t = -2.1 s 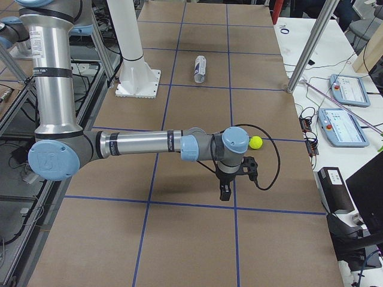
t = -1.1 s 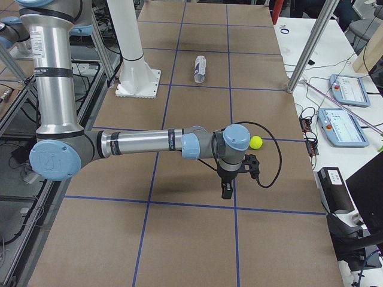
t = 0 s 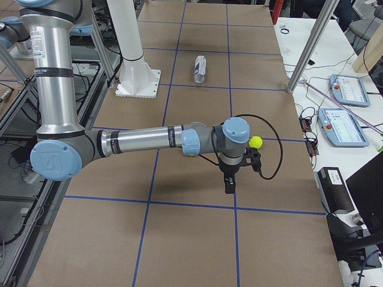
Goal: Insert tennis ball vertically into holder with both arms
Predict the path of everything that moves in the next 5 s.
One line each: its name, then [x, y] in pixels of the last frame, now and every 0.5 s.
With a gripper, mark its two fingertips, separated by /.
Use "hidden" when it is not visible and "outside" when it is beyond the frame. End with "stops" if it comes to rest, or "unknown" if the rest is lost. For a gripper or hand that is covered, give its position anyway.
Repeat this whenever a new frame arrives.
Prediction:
robot's left gripper: outside outside [233, 1]/[229, 5] [238, 20]/[230, 23] [234, 40]/[222, 43] [223, 54]/[210, 56] [213, 62]/[200, 63] [210, 66]/[196, 67] [207, 69]/[194, 69] [203, 72]/[190, 72] [205, 73]/[192, 73]
robot's right gripper: [225, 172]/[229, 191] [228, 172]/[233, 191] [228, 172]/[233, 191] [229, 171]/[234, 190] [230, 170]/[235, 189] [230, 169]/[235, 188] stops

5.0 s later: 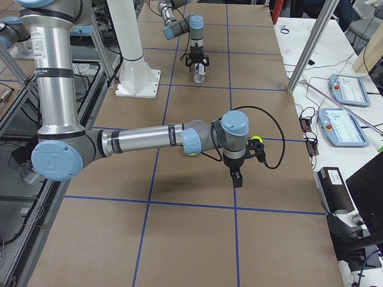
clear tennis ball can: [200, 69] [200, 69] [200, 69] [200, 69] [200, 69] [201, 69] [206, 66] [211, 62] [215, 63] [216, 66] [213, 70]
robot's left gripper: [204, 73]/[192, 73] [206, 76]/[193, 76] [206, 78]/[194, 79] [206, 79]/[194, 80] [205, 80]/[194, 80] [206, 80]/[196, 80] [215, 74]/[204, 76] [220, 66]/[209, 69] [225, 59]/[213, 62] [224, 57]/[213, 60] [221, 61]/[211, 63]

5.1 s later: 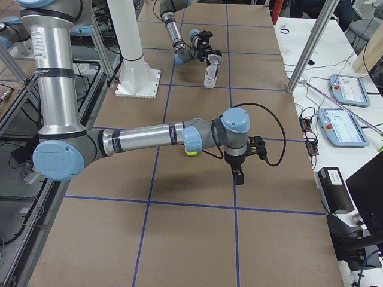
yellow tennis ball: [191, 149] [191, 149] [191, 149] [191, 149] [191, 149] [191, 149] [191, 149] [191, 149] [192, 147] [195, 138] [208, 107]
robot's right gripper: [232, 164]/[238, 183] [232, 164]/[237, 182] [232, 154]/[235, 172] [225, 135]/[226, 151] [211, 129]/[210, 144] [197, 139]/[195, 153] [191, 142]/[190, 157] [190, 143]/[190, 157] [191, 144]/[191, 157] [192, 138]/[193, 148] [206, 112]/[206, 123]

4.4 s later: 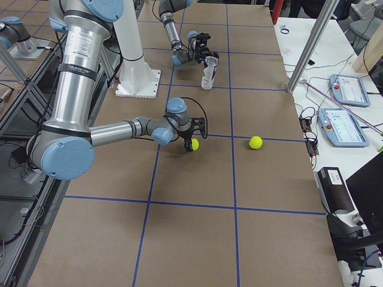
yellow tennis ball: [192, 144] [206, 113] [219, 82] [225, 58] [221, 47] [215, 50] [213, 53] [212, 55] [212, 58] stops
robot's right gripper: [192, 141]/[192, 151] [203, 119]/[203, 129] [219, 81]/[219, 93] [227, 49]/[224, 61] [221, 42]/[219, 53] [215, 46]/[212, 56] [212, 50]/[210, 59] stops

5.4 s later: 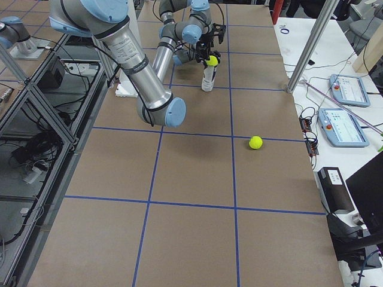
robot's right gripper: [212, 48]/[209, 60] [212, 48]/[208, 60] [212, 48]/[208, 60] [212, 48]/[209, 61] [213, 53]/[211, 65] [218, 67]/[218, 79] [230, 87]/[233, 98] [247, 114]/[252, 126] [255, 134]/[261, 147] [259, 135]/[265, 148] [261, 136]/[266, 149]

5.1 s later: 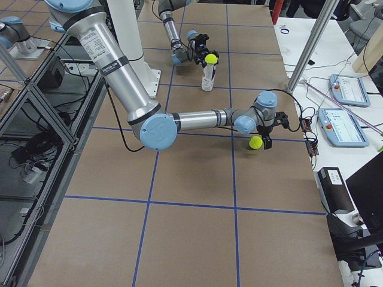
yellow tennis ball: [256, 142] [255, 142] [255, 142] [257, 141] [259, 131] [255, 108] [242, 76] [232, 61] [224, 53] [216, 46] [214, 47]
robot's right gripper: [261, 136]/[266, 149] [260, 133]/[263, 147] [253, 135]/[257, 149] [253, 140]/[256, 150] [257, 132]/[260, 142] [254, 105]/[256, 114] [239, 72]/[238, 81] [224, 51]/[222, 59] [218, 47]/[216, 55] [215, 47]/[213, 55] [213, 48]/[212, 55]

